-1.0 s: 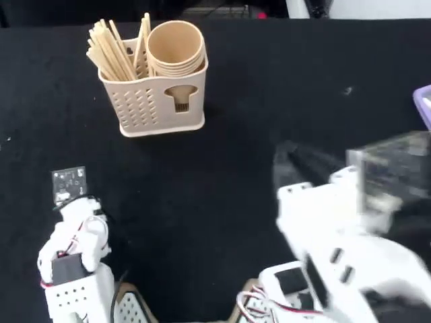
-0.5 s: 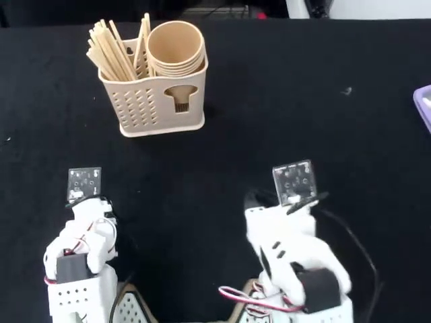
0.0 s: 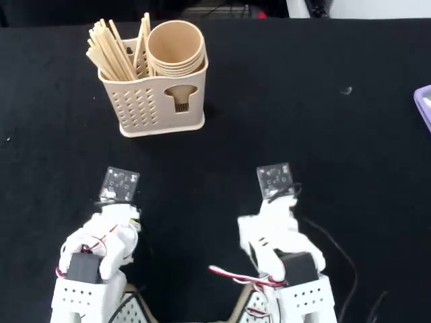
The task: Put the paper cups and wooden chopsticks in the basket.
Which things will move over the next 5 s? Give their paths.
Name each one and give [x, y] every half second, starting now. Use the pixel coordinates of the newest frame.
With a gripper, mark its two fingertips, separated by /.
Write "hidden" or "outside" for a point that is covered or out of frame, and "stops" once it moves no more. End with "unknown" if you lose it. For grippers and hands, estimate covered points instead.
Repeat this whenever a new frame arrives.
right gripper: [256, 213]/[249, 215] [273, 215]/[266, 216] [284, 217]/[277, 217] stops

